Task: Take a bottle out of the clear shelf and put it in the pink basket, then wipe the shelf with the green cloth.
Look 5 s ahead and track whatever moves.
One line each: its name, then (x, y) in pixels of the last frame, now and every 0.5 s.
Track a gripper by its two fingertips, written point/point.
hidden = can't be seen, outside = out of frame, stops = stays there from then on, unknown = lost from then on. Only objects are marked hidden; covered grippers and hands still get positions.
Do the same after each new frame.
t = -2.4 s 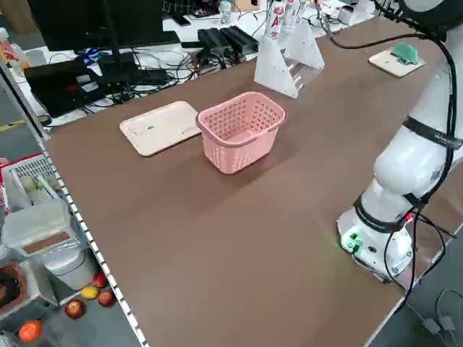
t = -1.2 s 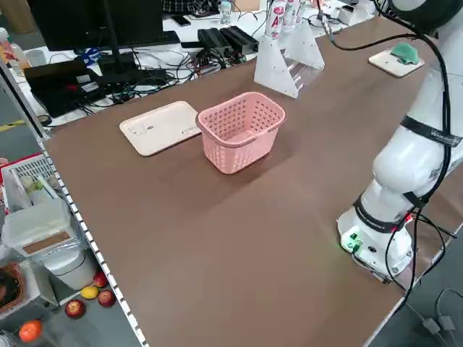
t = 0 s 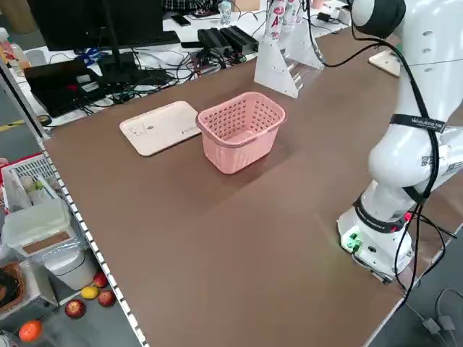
green cloth: (405, 53) (405, 53) (405, 53) (405, 53) (405, 53) (404, 53) (403, 53) (399, 53) (392, 43) (385, 34) (377, 25)
robot's right gripper: (413, 22)/(414, 20) (406, 35)/(406, 33) (404, 43)/(404, 41) (402, 45)/(402, 43) (400, 49)/(400, 46) (399, 50)/(399, 49) (398, 50)/(398, 50) (392, 51)/(392, 51) (391, 36)/(391, 36) (386, 11)/(387, 10) (374, 6)/(374, 5)

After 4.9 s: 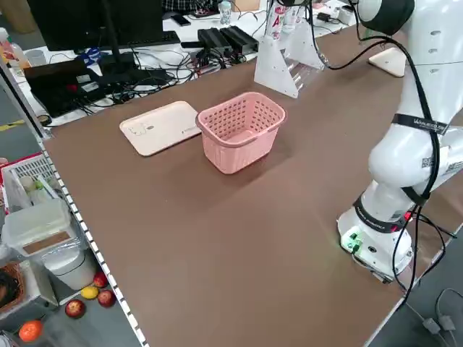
white bottle with pink cap: (275, 18) (278, 13) (281, 8) (274, 16) (265, 27) (264, 44) (258, 66) (250, 89) (242, 112) (240, 120) (240, 124)
green cloth: (379, 26) (368, 19) (357, 12) (350, 11) (344, 11) (340, 19) (334, 22) (328, 24) (322, 26) (317, 27) (312, 28)
robot's left gripper: outside outside outside outside outside (274, 15)/(263, 15) (271, 42)/(259, 42) (262, 70)/(250, 71) (250, 91)/(238, 92) (247, 97)/(235, 99) (247, 102)/(236, 103)
robot's right gripper: (375, 8)/(376, 7) outside outside outside outside (343, 6)/(344, 7) (342, 5)/(342, 6) (333, 11)/(333, 11) (329, 9)/(329, 9) (321, 10)/(321, 11) (318, 10)/(318, 11)

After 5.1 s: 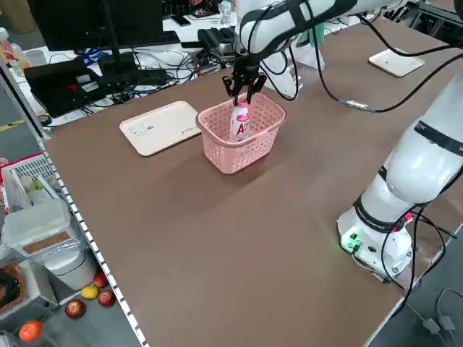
green cloth: (311, 28) (310, 27) (310, 26) (308, 27) (305, 30) (304, 31) (305, 28) (306, 23) (307, 21) stops
robot's left gripper: (247, 103)/(235, 104) (247, 103)/(235, 105) (251, 95)/(228, 96) (259, 42)/(232, 42) outside/(244, 0) outside outside outside outside stops
robot's right gripper: (317, 13)/(318, 13) (315, 17)/(315, 17) (315, 5)/(315, 6) (310, 11)/(311, 12) (309, 18)/(309, 19) (308, 21)/(308, 22) (309, 12)/(309, 12) (310, 9)/(310, 10) (310, 12)/(310, 13) (309, 14)/(309, 15) (311, 8)/(311, 8)

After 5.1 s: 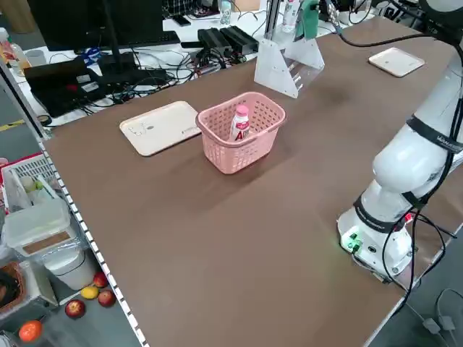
green cloth: (307, 19) (306, 22) (305, 25) (304, 30) (303, 29) (302, 28) (302, 27) (302, 26) (302, 25) (300, 29) (300, 29)
robot's right gripper: (311, 7)/(311, 7) (311, 6)/(311, 7) (309, 14)/(309, 14) (307, 20)/(307, 21) (306, 20)/(306, 21) (305, 16)/(306, 16) (304, 21)/(305, 21) (304, 18)/(305, 19) (305, 14)/(305, 14) (304, 18)/(304, 19) (302, 20)/(302, 20)

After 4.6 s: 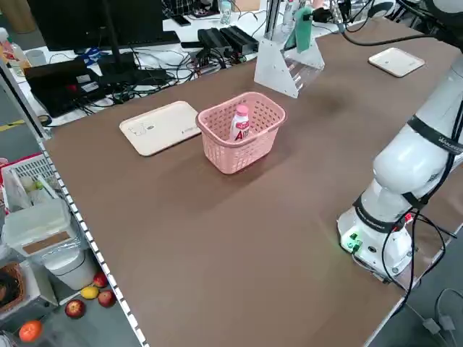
green cloth: (300, 30) (300, 29) (300, 30) (299, 32) (298, 34) (299, 42) (303, 43) (308, 42) (310, 41) (308, 41) (306, 39)
robot's right gripper: (304, 18)/(304, 18) (302, 18)/(302, 19) (307, 10)/(307, 11) (305, 15)/(305, 16) (301, 23)/(301, 23) (300, 30)/(301, 31) (304, 38)/(304, 38) (309, 34)/(310, 35) (314, 30)/(314, 30) (310, 34)/(310, 34) (304, 33)/(304, 33)

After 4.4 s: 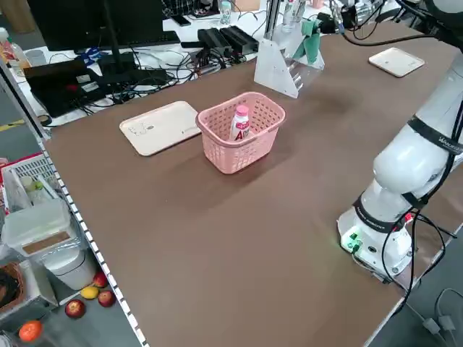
green cloth: (309, 41) (307, 39) (304, 37) (312, 46) (323, 58) (324, 51) (319, 50) (315, 60) (311, 63) (307, 66) (304, 69)
robot's right gripper: (311, 32)/(311, 32) (304, 34)/(305, 35) (305, 27)/(305, 27) (317, 35)/(317, 35) (327, 51)/(327, 51) (326, 42)/(327, 42) (318, 41)/(319, 42) (316, 50)/(316, 51) (311, 55)/(311, 55) (306, 56)/(306, 56) (305, 59)/(305, 59)

